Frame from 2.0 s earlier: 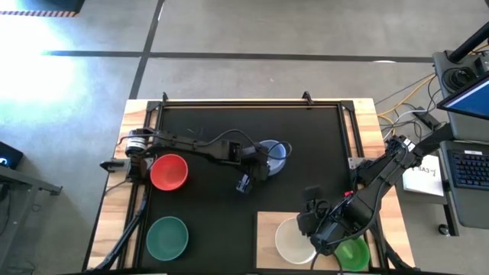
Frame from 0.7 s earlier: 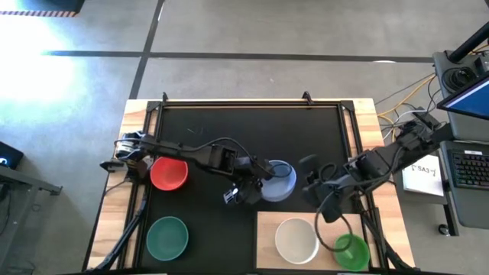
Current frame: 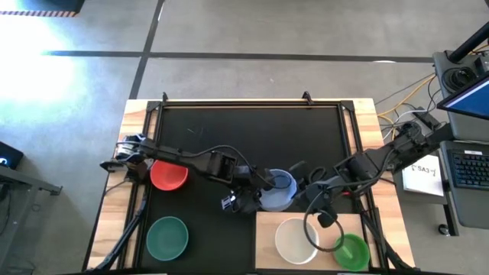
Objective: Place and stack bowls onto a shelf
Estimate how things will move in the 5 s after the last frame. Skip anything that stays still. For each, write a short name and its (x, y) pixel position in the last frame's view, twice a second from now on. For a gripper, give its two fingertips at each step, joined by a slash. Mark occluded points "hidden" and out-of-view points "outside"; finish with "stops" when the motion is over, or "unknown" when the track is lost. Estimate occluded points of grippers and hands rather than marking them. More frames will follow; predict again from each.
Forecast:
blue bowl: (277, 190) (277, 192) (280, 196) (285, 194) (296, 187) (299, 202) (298, 223) (296, 234) stops
left gripper: (267, 192)/(264, 196) (267, 194)/(264, 198) (269, 196)/(267, 199) (275, 186)/(264, 202) (275, 184)/(263, 201) (259, 176)/(255, 197) (252, 172)/(253, 196) (249, 177)/(252, 201) (243, 181)/(247, 204) (219, 192)/(220, 213) (186, 184)/(188, 203)
right gripper: (290, 189)/(296, 208) (287, 191)/(293, 208) (290, 198)/(293, 202) (294, 197)/(296, 202) (303, 193)/(305, 197) (307, 210)/(310, 214) (308, 231)/(311, 235) (305, 244)/(309, 248) (302, 244)/(312, 253) (306, 234)/(318, 247) (307, 231)/(319, 245)

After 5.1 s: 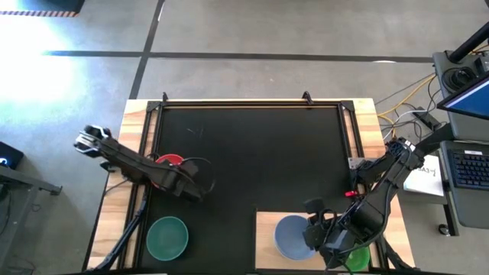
red bowl: (169, 172) (169, 172) (195, 171) (221, 170) (240, 167) (250, 166) (257, 173) (260, 178) (264, 183) (268, 173) (283, 179)
left gripper: (179, 181)/(182, 200) (172, 180)/(176, 196) (193, 180)/(195, 191) (214, 180)/(213, 187) (232, 177)/(229, 180) (242, 173)/(239, 177) (247, 178)/(244, 181) (248, 180)/(246, 184) (251, 180)/(248, 184) (260, 170)/(250, 186) (248, 164)/(243, 182)
right gripper: (307, 231)/(319, 245) (301, 227)/(312, 241) (298, 226)/(309, 241) (296, 225)/(306, 240) (289, 211)/(298, 227) (276, 185)/(283, 203) (268, 176)/(275, 192) (267, 180)/(274, 191) (273, 186)/(275, 190) (276, 180)/(278, 184) (289, 187)/(292, 190)

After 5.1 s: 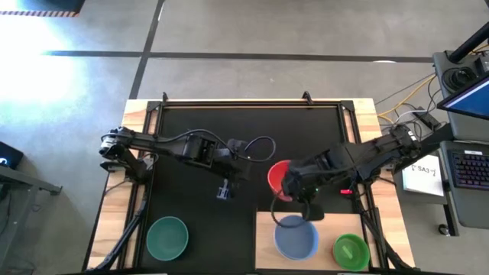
red bowl: (286, 180) (298, 209) (298, 229) (296, 236) stops
left gripper: (246, 163)/(241, 182) (235, 162)/(234, 182) (232, 161)/(232, 182) (229, 166)/(230, 187) (228, 168)/(228, 189) (227, 169)/(228, 190) (225, 171)/(227, 192) (203, 201)/(210, 218) (181, 231)/(193, 245) (178, 237)/(188, 250) (175, 244)/(184, 254)
right gripper: (291, 188)/(294, 192) (307, 217)/(310, 221) (309, 238)/(312, 242) (307, 248)/(310, 252) (305, 247)/(310, 252) (305, 245)/(313, 254) (306, 243)/(318, 256) (304, 243)/(316, 256) stops

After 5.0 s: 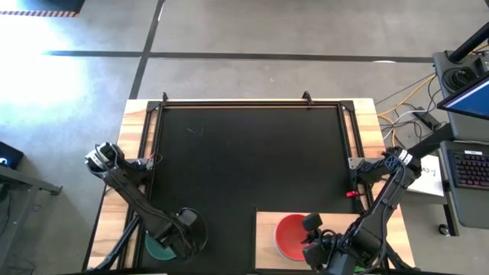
teal bowl: (166, 238) (182, 222) (198, 206) (216, 187) (235, 166) (244, 167) (251, 169) (256, 169) (260, 168) (264, 164) (275, 154)
left gripper: (175, 244)/(184, 254) (186, 232)/(191, 240) (197, 220)/(199, 226) (212, 202)/(212, 207) (230, 179)/(229, 184) (237, 178)/(235, 182) (243, 177)/(240, 181) (246, 176)/(243, 180) (249, 174)/(245, 178) (254, 169)/(244, 181) (248, 163)/(243, 181)
right gripper: (303, 240)/(315, 253) (302, 239)/(314, 253) (301, 238)/(312, 252) (290, 220)/(300, 235) (271, 190)/(279, 206) (263, 176)/(270, 193) (258, 175)/(268, 189) (261, 176)/(269, 186) (266, 176)/(271, 182) (270, 173)/(274, 177) (280, 165)/(283, 169)

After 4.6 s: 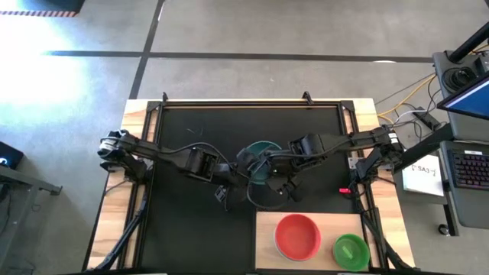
teal bowl: (264, 163) (278, 152) (287, 157) (291, 184) (296, 212) (298, 230) (298, 232) (297, 235) stops
left gripper: (255, 167)/(244, 182) (246, 162)/(243, 181) (238, 159)/(241, 181) (234, 158)/(239, 180) (230, 157)/(236, 179) (227, 157)/(234, 178) (226, 158)/(234, 180) (226, 160)/(233, 181) (225, 159)/(233, 181) (225, 157)/(233, 179) (225, 155)/(233, 176)
right gripper: (271, 172)/(274, 176) (282, 163)/(285, 167) (291, 170)/(294, 173) (297, 198)/(300, 202) (303, 227)/(307, 230) (307, 243)/(312, 248) (307, 243)/(315, 251) (307, 242)/(317, 253) (307, 229)/(318, 241) (306, 195)/(316, 207) (304, 162)/(314, 173)

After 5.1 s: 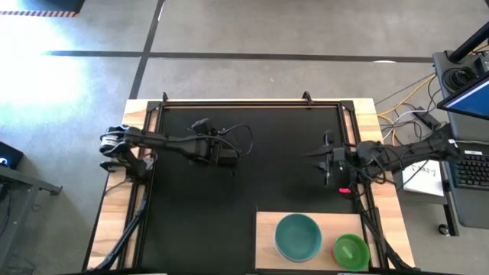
left gripper: (225, 154)/(233, 176) (227, 146)/(235, 165) (229, 137)/(236, 154) (245, 127)/(248, 141) (235, 127)/(237, 140) (221, 126)/(224, 137) (203, 124)/(208, 132) (192, 122)/(199, 130) (188, 123)/(194, 130) (183, 124)/(190, 130) (183, 124)/(190, 130)
right gripper: (304, 155)/(313, 166) (305, 152)/(310, 160) (306, 148)/(306, 154) (314, 131)/(313, 136) stops

